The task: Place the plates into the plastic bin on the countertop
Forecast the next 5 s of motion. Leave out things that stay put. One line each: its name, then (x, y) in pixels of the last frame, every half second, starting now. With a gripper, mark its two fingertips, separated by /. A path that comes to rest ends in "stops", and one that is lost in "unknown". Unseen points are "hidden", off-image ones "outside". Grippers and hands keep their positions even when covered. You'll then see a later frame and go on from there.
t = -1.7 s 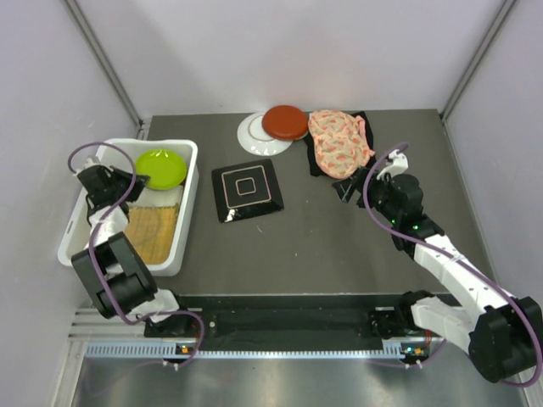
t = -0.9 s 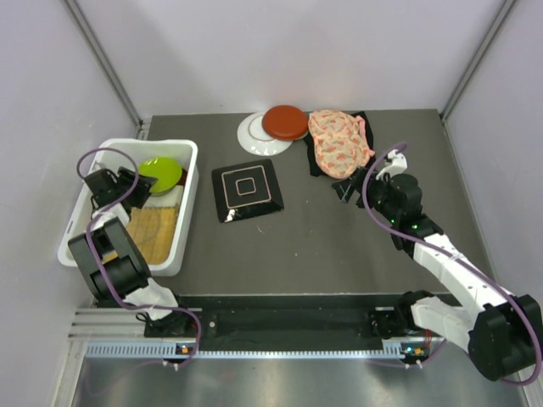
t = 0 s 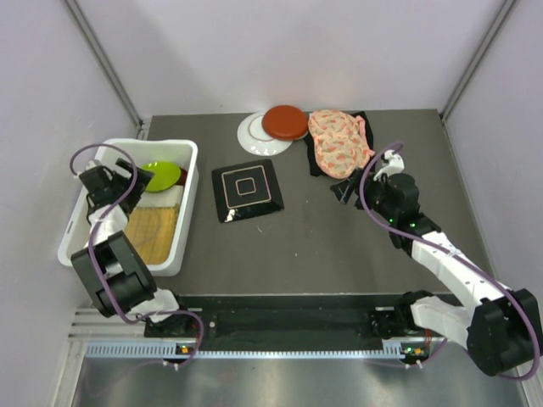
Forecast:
square floral plate with black underside: (247, 190) (247, 190) (247, 190) (254, 189) (262, 187) (272, 189) (283, 190) (280, 190) (274, 189) stops
robot's left gripper: (139, 196)/(152, 174) (173, 168)/(197, 156) (216, 185)/(241, 178) (214, 189)/(238, 181) (230, 188)/(252, 180) (251, 199)/(275, 195) (251, 194)/(274, 189) (247, 196)/(267, 190) (244, 195)/(263, 189) stops
robot's right gripper: (332, 187)/(354, 190) (310, 190)/(330, 193) (272, 187)/(290, 189) (266, 184)/(285, 186) (274, 181)/(292, 184) (306, 187)/(325, 191) (301, 194)/(317, 196) (294, 194)/(309, 197) (293, 191)/(305, 197) stops

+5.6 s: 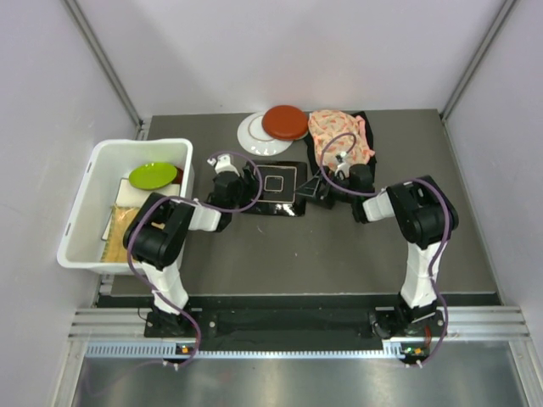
square floral plate with black underside: (274, 187) (274, 194) (273, 198) (268, 199) (260, 199) (256, 200) (255, 200) (256, 193) (257, 187) (261, 187) (264, 187)
robot's left gripper: (245, 190)/(264, 184) (271, 190)/(288, 186) (280, 204)/(298, 200) (244, 194)/(266, 188) (232, 193)/(255, 189) (214, 198)/(240, 193) (214, 200)/(238, 195) (219, 203)/(242, 198) (230, 201)/(250, 198) (241, 189)/(266, 188) (243, 166)/(267, 166)
robot's right gripper: (293, 192)/(303, 199) (277, 215)/(287, 222) (280, 221)/(291, 225) (302, 196)/(316, 200) (304, 196)/(319, 201) (298, 195)/(311, 199) (285, 194)/(298, 198) (285, 195)/(295, 200) (287, 193)/(294, 201) (288, 201)/(302, 206) (303, 202)/(319, 205)

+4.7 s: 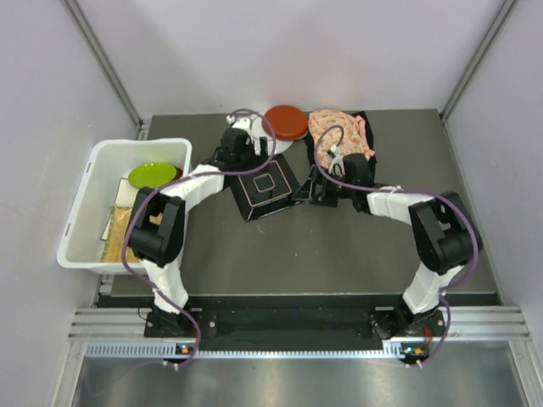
square floral plate with black underside: (264, 187) (265, 189) (275, 202) (296, 231) (305, 251) (309, 259) (311, 263) (310, 260) (309, 256) (308, 251) (306, 248)
robot's left gripper: (242, 163)/(267, 162) (247, 165)/(270, 165) (259, 182)/(280, 182) (280, 209)/(300, 211) (287, 230)/(308, 232) (286, 242)/(307, 243) (287, 248)/(308, 249) (285, 246)/(306, 246) (283, 244)/(304, 243) (300, 259)/(318, 259) (301, 257)/(318, 257)
robot's right gripper: (293, 197)/(309, 202) (307, 209)/(324, 212) (313, 247)/(330, 252) (310, 277)/(328, 287) (314, 287)/(331, 302) (312, 282)/(327, 298) (307, 283)/(322, 298) (307, 282)/(323, 290) (309, 277)/(324, 282) (309, 268)/(322, 273) (313, 267)/(320, 269)

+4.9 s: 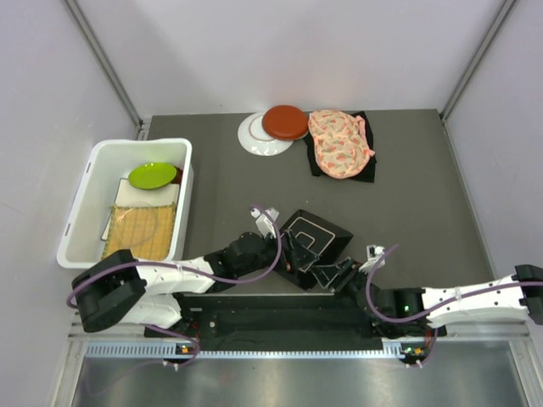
square floral plate with black underside: (306, 248) (305, 245) (304, 238) (298, 234) (295, 231) (294, 229) (296, 225) (305, 218) (305, 211) (274, 187) (206, 142)
robot's left gripper: (301, 258)/(318, 257) (302, 253)/(318, 253) (293, 239)/(315, 245) (274, 236)/(295, 252) (278, 249)/(294, 271) (279, 252)/(300, 273) (279, 245)/(296, 258) (281, 240)/(282, 241) (280, 220)/(281, 220) (251, 195)/(252, 195) (183, 158)/(183, 157)
robot's right gripper: (312, 266)/(321, 269) (315, 263)/(317, 263) (313, 247)/(315, 248) (308, 237)/(310, 238) (307, 234)/(309, 235) (303, 232)/(305, 233) (298, 232)/(300, 232) (298, 224)/(300, 225) (301, 214)/(319, 222) (348, 202)/(366, 214) (344, 185)/(361, 199)

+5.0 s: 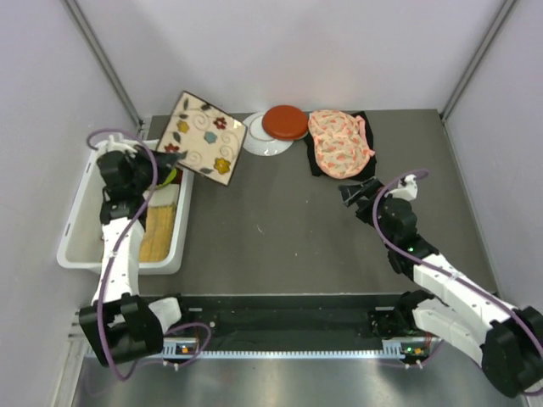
square floral plate with black underside: (200, 138) (123, 134) (143, 169) (137, 171) (141, 182) (141, 196) (137, 211) (136, 218) stops
red round plate: (285, 123) (285, 123) (285, 123) (285, 123) (285, 123) (285, 123) (285, 123) (285, 123) (285, 123) (286, 124) (286, 140)
robot's left gripper: (178, 155)/(178, 154) (109, 160)/(109, 159) (127, 190)/(127, 189) (123, 195)/(124, 194) (121, 204)/(126, 182) (105, 189)/(123, 164) (152, 168)/(180, 155) (180, 165)/(206, 156) (198, 160)/(223, 150) (241, 128)/(261, 120) (245, 135)/(264, 127)
robot's right gripper: (341, 186)/(358, 199) (333, 188)/(348, 200) (332, 189)/(347, 200) (330, 191)/(345, 202) (327, 194)/(342, 205) (322, 191)/(339, 200) (286, 152)/(311, 153) (265, 118)/(290, 119) (280, 104)/(301, 113) (280, 117)/(300, 126) (271, 132)/(289, 139)

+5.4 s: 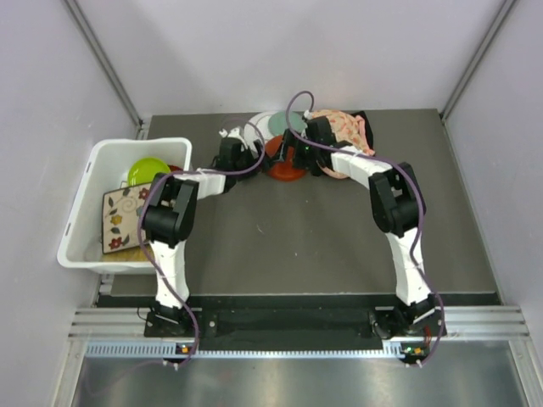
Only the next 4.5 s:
red round plate: (285, 159) (285, 177) (285, 179) (283, 174) (275, 156) (254, 143) (244, 143) stops
robot's left gripper: (255, 172)/(275, 163) (255, 160)/(275, 152) (257, 182)/(277, 173) (263, 189)/(279, 181) (267, 190)/(280, 183) (270, 183)/(286, 174) (233, 171)/(248, 155) (248, 173)/(255, 152) (261, 171)/(265, 148) (256, 161)/(255, 138)
robot's right gripper: (270, 163)/(290, 168) (280, 152)/(301, 157) (293, 177)/(314, 183) (285, 183)/(303, 191) (285, 180)/(294, 189) (284, 170)/(291, 181) (286, 168)/(296, 182) (292, 164)/(301, 178) (314, 155)/(321, 170) (336, 141)/(343, 155)

